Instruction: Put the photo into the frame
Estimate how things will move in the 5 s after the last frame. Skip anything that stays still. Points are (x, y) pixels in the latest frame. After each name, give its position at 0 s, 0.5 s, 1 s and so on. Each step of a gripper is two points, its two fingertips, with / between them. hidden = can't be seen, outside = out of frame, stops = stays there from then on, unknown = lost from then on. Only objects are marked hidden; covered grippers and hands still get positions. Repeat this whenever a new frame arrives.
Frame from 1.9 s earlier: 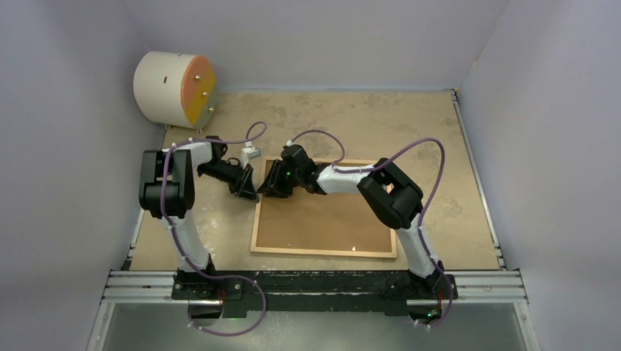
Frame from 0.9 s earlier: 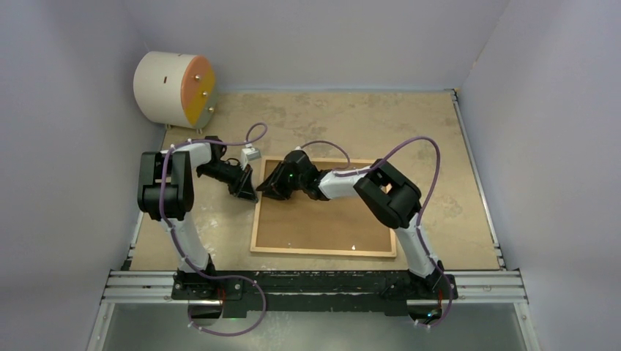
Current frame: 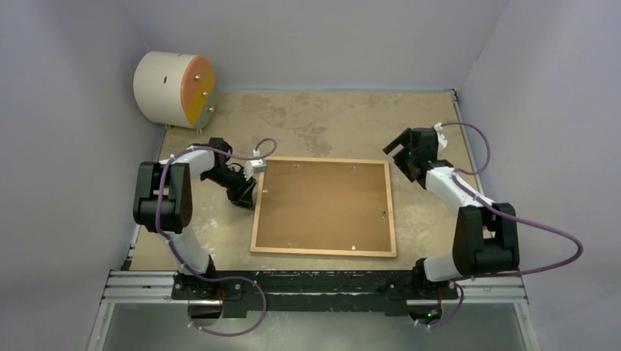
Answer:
wooden picture frame: (325, 206) (325, 199) (317, 191) (317, 191) (319, 192) (326, 194) stops
robot's left gripper: (253, 203)/(254, 208) (257, 208)/(258, 213) (267, 218)/(265, 232) (239, 162)/(245, 170) (246, 178)/(250, 184) (261, 206)/(263, 213) (263, 202)/(265, 207) stops
robot's right gripper: (384, 149)/(401, 167) (367, 147)/(382, 162) (326, 119)/(345, 130) (361, 144)/(382, 158) (358, 195)/(377, 210) (361, 174)/(381, 189) (330, 164)/(348, 173) (277, 199)/(291, 204) (269, 202)/(281, 207) stops

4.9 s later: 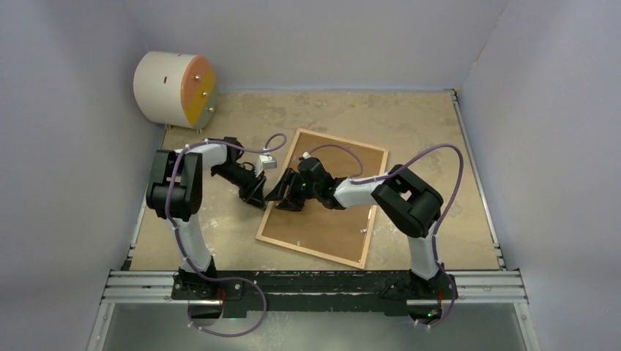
robot's left gripper: (265, 205)/(266, 208) (265, 206)/(266, 209) (265, 206)/(266, 210) (266, 206)/(266, 210) (268, 209)/(268, 213) (266, 209)/(267, 213) (268, 211)/(268, 214) (268, 211)/(268, 215) (268, 212)/(269, 216) (264, 181)/(267, 189) (280, 166)/(284, 171)
robot's right gripper: (266, 199)/(277, 206) (267, 197)/(277, 205) (268, 196)/(277, 205) (269, 196)/(277, 205) (270, 199)/(281, 207) (275, 204)/(286, 212) (270, 201)/(278, 208) (271, 202)/(278, 208) (274, 205)/(277, 208) (291, 175)/(302, 185) (293, 152)/(303, 158)

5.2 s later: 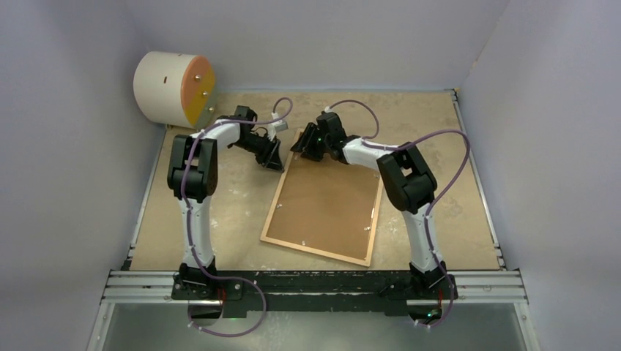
wooden picture frame: (329, 194) (329, 194) (329, 194) (329, 194) (329, 194) (329, 194) (329, 193) (335, 184) stops

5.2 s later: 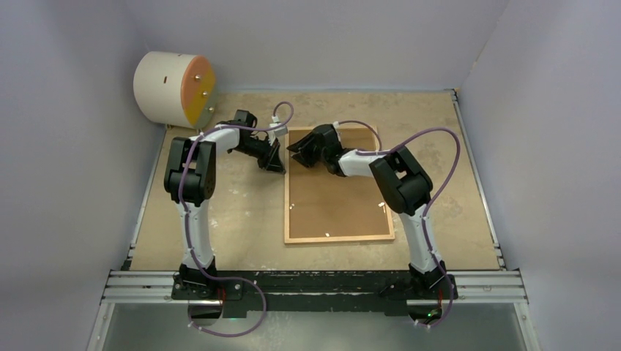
wooden picture frame: (336, 183) (336, 183) (336, 183) (336, 183) (337, 183) (337, 184) (326, 188) (308, 200) (309, 200) (323, 197) (325, 197)
robot's left gripper: (285, 171)/(286, 172) (285, 171)/(286, 172) (285, 171)/(286, 172) (285, 171)/(286, 173) (284, 184)/(285, 186) (292, 196)/(292, 199) (291, 214)/(288, 228) (242, 157)/(249, 169) (239, 186)/(242, 189) (255, 206)/(256, 209) (258, 199)/(259, 200)
robot's right gripper: (288, 150)/(293, 157) (287, 155)/(293, 162) (286, 152)/(291, 158) (285, 151)/(292, 158) (351, 126)/(364, 140) (364, 129)/(380, 142) (292, 131)/(309, 136) (346, 128)/(368, 138) (361, 184)/(379, 199) (371, 158)/(389, 173) (316, 160)/(333, 168)

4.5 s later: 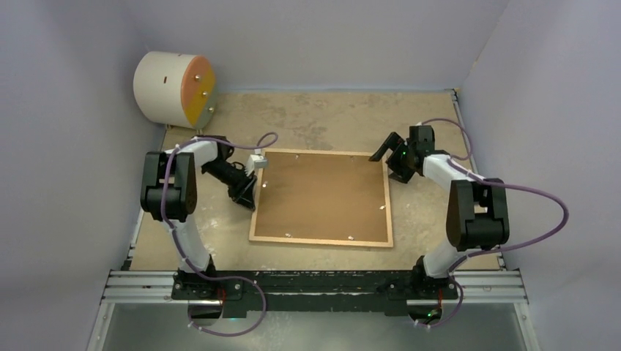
robot's left gripper: (254, 205)/(255, 208) (258, 199)/(259, 200) (260, 199)/(260, 199) (260, 199)/(260, 199) (260, 199)/(260, 199) (260, 199)/(260, 199) (257, 196)/(257, 197) (243, 173)/(249, 185) (237, 167)/(248, 188) (241, 185)/(247, 211) (240, 193)/(239, 225)
robot's right gripper: (370, 159)/(388, 175) (324, 155)/(341, 164) (267, 178)/(280, 184) (260, 184)/(272, 190) (258, 181)/(269, 187) (257, 181)/(268, 186) (273, 180)/(288, 180) (303, 240)/(314, 225) (304, 253)/(309, 237) (300, 243)/(300, 242) (286, 218)/(286, 218)

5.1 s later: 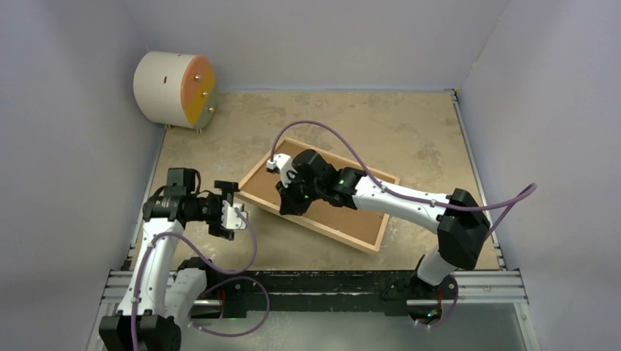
wooden picture frame: (324, 192) (315, 191) (312, 188) (311, 185) (308, 180) (321, 161) (336, 138) (347, 134) (323, 168) (312, 186) (312, 188)
robot's left gripper: (241, 190)/(238, 223) (256, 181)/(250, 200) (253, 179)/(251, 187) (253, 174)/(252, 182) (253, 174)/(251, 182) (248, 142)/(248, 173) (227, 103)/(240, 136) (235, 147)/(248, 171) (232, 165)/(247, 186) (231, 177)/(248, 195) (230, 176)/(249, 193)
robot's right gripper: (281, 211)/(282, 210) (272, 203)/(272, 202) (276, 193)/(288, 178) (294, 217)/(304, 191) (304, 204)/(310, 190) (299, 182)/(303, 176) (306, 118)/(312, 115) (362, 114)/(367, 115) (350, 176)/(355, 178) (351, 187)/(356, 189) (357, 176)/(376, 183)

